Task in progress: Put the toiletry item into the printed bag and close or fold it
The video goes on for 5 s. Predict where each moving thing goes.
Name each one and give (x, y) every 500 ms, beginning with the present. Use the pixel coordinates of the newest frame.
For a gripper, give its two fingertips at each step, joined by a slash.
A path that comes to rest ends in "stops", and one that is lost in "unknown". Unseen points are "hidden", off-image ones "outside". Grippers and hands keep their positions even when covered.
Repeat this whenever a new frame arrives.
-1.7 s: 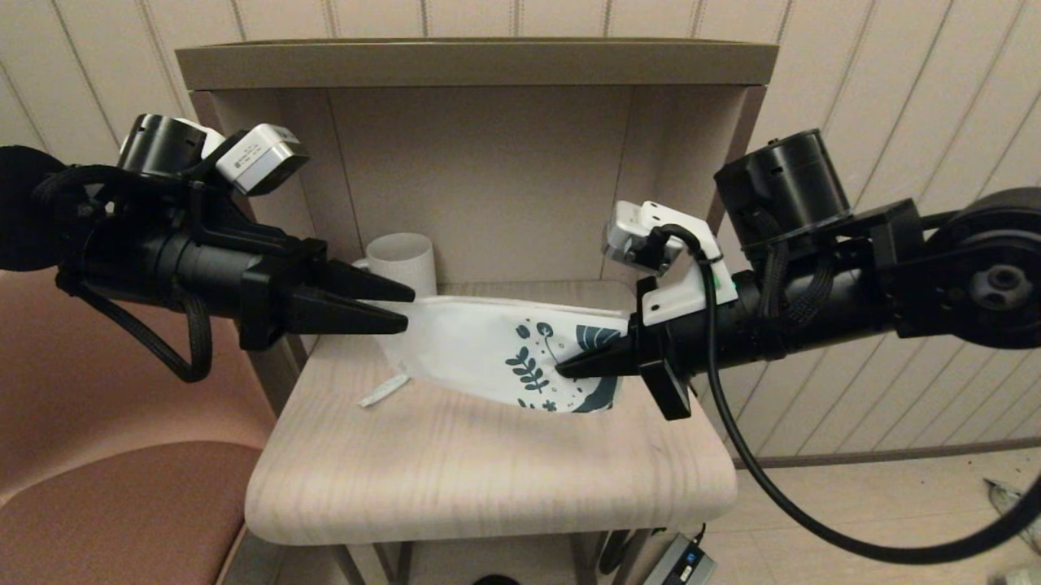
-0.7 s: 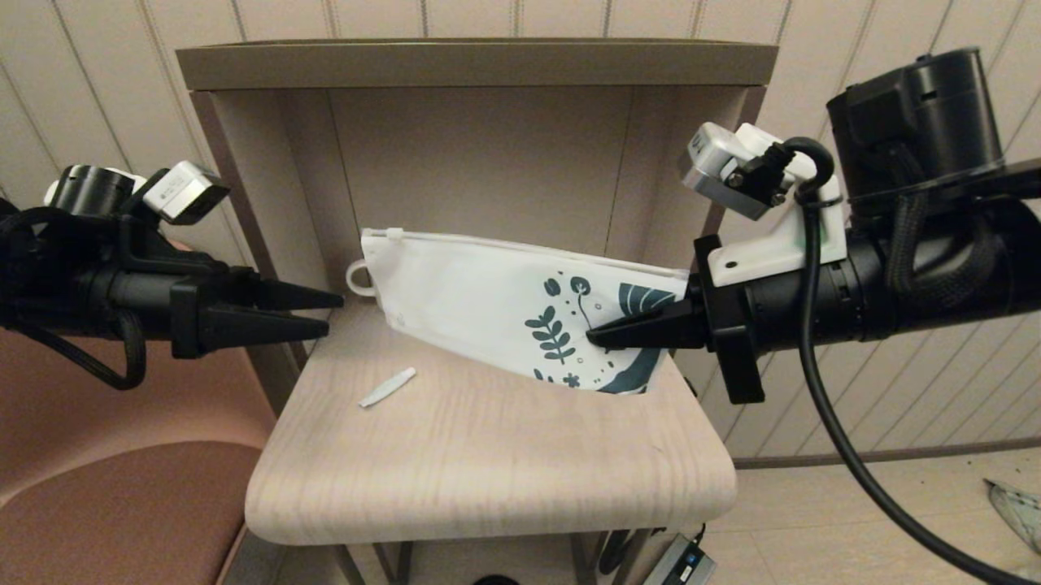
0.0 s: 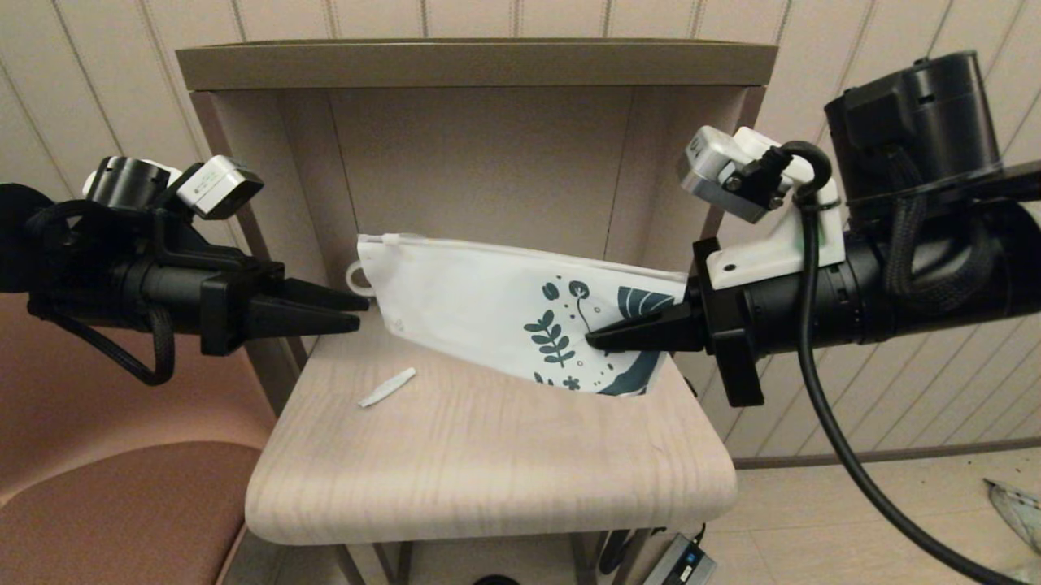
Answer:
white printed zip bag: (517, 312) (516, 317) (507, 329) (499, 341) (493, 338) (491, 344) (489, 344) (484, 350) (481, 358) (478, 367) (483, 357)
robot's left gripper: (366, 301)/(355, 318) (364, 308)/(363, 309) (370, 299)/(361, 314) (382, 298)/(368, 322) (399, 311)/(380, 344) (404, 309)/(381, 346) (409, 314)/(399, 331) (406, 325)/(406, 326) (427, 341)/(426, 342) (454, 358)/(454, 359) (428, 348)/(428, 349)
robot's right gripper: (589, 343)/(590, 340) (589, 347)/(590, 344) (588, 353)/(589, 349) (572, 371)/(573, 367) (565, 367)/(566, 364) (562, 373)/(563, 370) (562, 371)/(563, 367) (547, 383)/(548, 380) (515, 382)/(516, 379) (506, 388)/(507, 385) (528, 389)/(529, 386)

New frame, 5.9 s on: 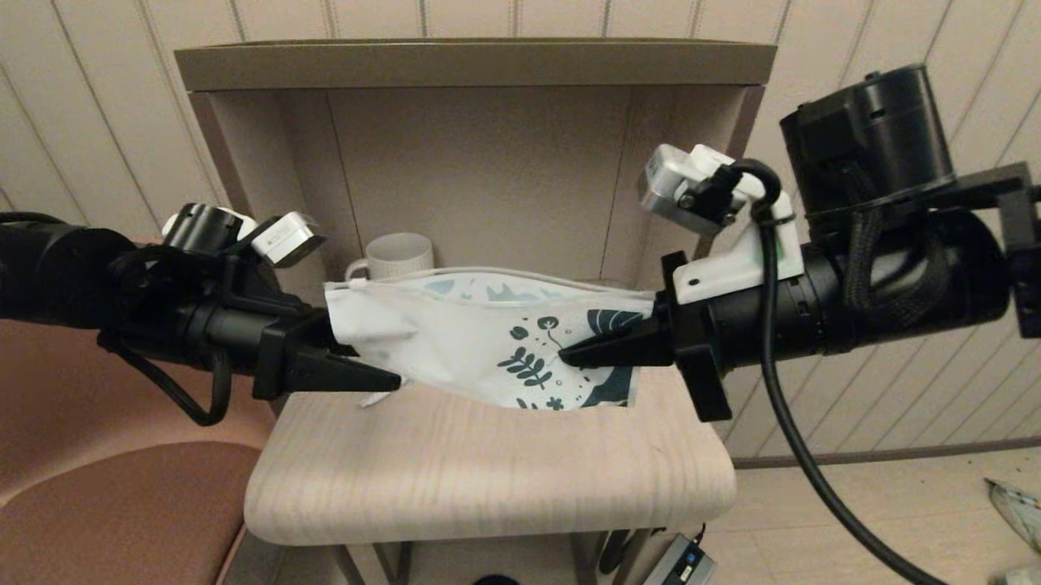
white printed zip bag: (493, 336) (560, 295) (624, 286) (646, 281) (646, 283) (635, 289) (635, 291) (634, 292) (634, 289) (625, 298) (608, 301)
small white toiletry tube: (387, 387) (387, 387) (387, 387) (387, 387) (387, 387) (387, 387) (387, 387) (387, 387) (398, 391) (407, 367) (405, 276)
robot's left gripper: (408, 349)/(396, 377) (376, 372)/(368, 412) (372, 367)/(381, 373) (425, 363)/(426, 363) (398, 367)/(406, 369) (378, 350)/(425, 362) (370, 361)/(427, 381) (365, 370)/(425, 391) (393, 388)/(420, 399) (417, 378)/(419, 379) (408, 274)/(410, 274)
robot's right gripper: (562, 360)/(562, 357) (630, 321)/(630, 318) (694, 317)/(695, 314) (721, 306)/(721, 304) (712, 314)/(713, 312) (698, 316)/(699, 314) (696, 321)/(697, 319) (695, 322)/(695, 320) (693, 320)/(694, 317) (690, 328)/(691, 326) (666, 302)/(668, 299)

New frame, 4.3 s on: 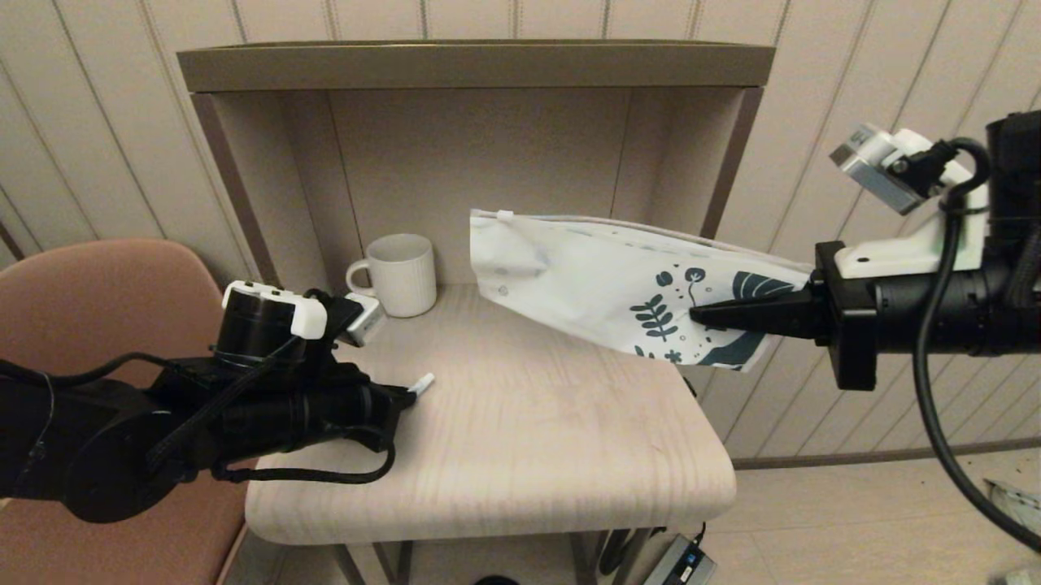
white printed zip bag: (634, 288) (615, 308) (596, 303) (557, 358) (546, 365) (535, 375) (534, 368) (535, 370) (537, 372) (533, 375) (529, 377)
small white toiletry tube: (408, 395) (406, 332) (412, 227) (472, 214) (500, 290) (526, 319) (548, 341) (546, 342) (545, 343) (543, 345) (542, 351)
robot's left gripper: (414, 394)/(416, 395) (411, 329)/(413, 330) (410, 213)/(411, 213) (478, 210)/(480, 211) (497, 290)/(498, 292) (541, 311)/(542, 313) (554, 347)/(555, 349) (560, 354)/(561, 356) (552, 345)/(553, 347) (550, 325)/(551, 327) (547, 348)/(548, 349)
robot's right gripper: (693, 317)/(694, 315) (679, 335)/(679, 332) (648, 334)/(649, 331) (614, 375)/(615, 372) (603, 380)/(604, 377) (593, 386)/(594, 383) (590, 380)/(591, 378) (589, 384)/(590, 381) (589, 386)/(590, 383) (586, 391)/(587, 388) (582, 393)/(583, 390)

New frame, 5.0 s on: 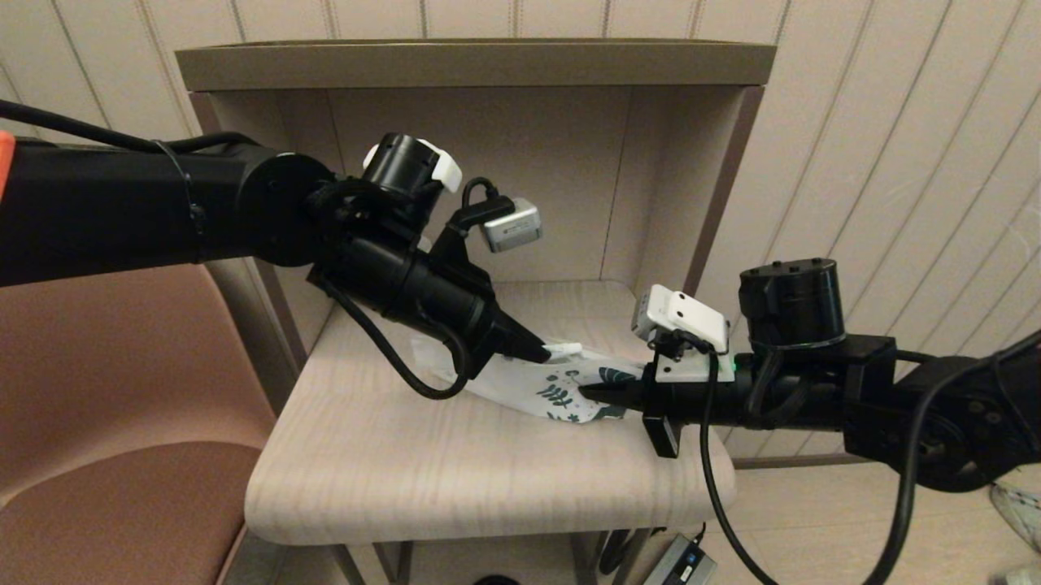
robot's left gripper: (547, 348)/(548, 349) (546, 352)/(547, 353) (547, 353)/(549, 357) (539, 323)/(564, 360) (499, 275)/(524, 311) (418, 312)/(418, 314) (397, 329)/(397, 330) (404, 340)/(404, 341) (402, 332)/(405, 352) stops

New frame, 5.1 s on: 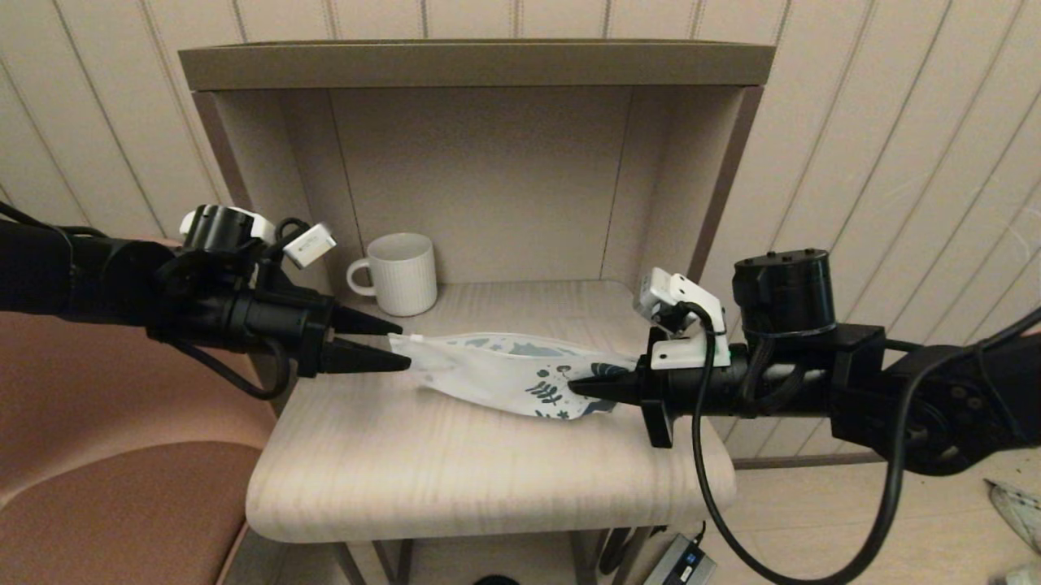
white printed zip bag: (514, 374) (509, 380) (501, 369) (492, 376) (491, 376) (485, 395) (488, 399) (483, 412) (481, 417) (482, 413) (485, 407)
robot's left gripper: (399, 328)/(406, 358) (408, 335)/(409, 377) (395, 327)/(392, 400) (383, 299)/(384, 388) (405, 313)/(397, 414) (427, 337)/(424, 442) (428, 340)/(425, 447) (412, 335)/(407, 430) (406, 338)/(399, 433) (400, 343)/(396, 405) (399, 374)/(399, 376)
robot's right gripper: (572, 388)/(573, 386) (573, 397)/(574, 394) (568, 396)/(569, 393) (569, 407)/(569, 404) (566, 407)/(567, 404) (562, 425)/(562, 422) (561, 430)/(561, 427) (562, 443)/(562, 439) stops

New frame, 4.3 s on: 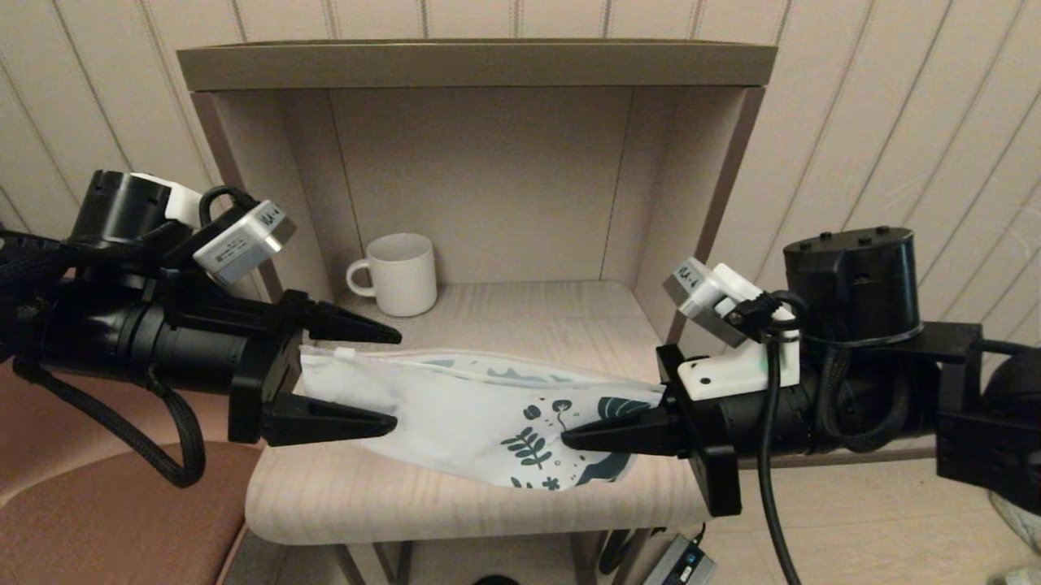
white printed zip bag: (481, 414) (484, 409) (487, 403) (489, 398) (488, 401) (486, 403) (485, 406) (495, 411) (516, 397) (537, 381) (553, 367)
robot's left gripper: (400, 334)/(395, 419) (399, 368)/(398, 380) (401, 375)/(400, 377) (402, 375)/(401, 377) (401, 376)/(401, 378) (401, 376)/(401, 378) (402, 377)/(402, 379) (413, 381)/(413, 383) (426, 381)/(426, 383) (462, 360)/(462, 361) (469, 336)/(469, 337)
robot's right gripper: (563, 442)/(564, 438) (563, 443)/(563, 439) (563, 444)/(563, 440) (559, 429)/(559, 426) (552, 432)/(553, 428) (552, 436)/(553, 432) (548, 462)/(557, 405) (555, 457)/(568, 369) (521, 432)/(543, 340) (479, 376)/(514, 296) (444, 345)/(489, 276)

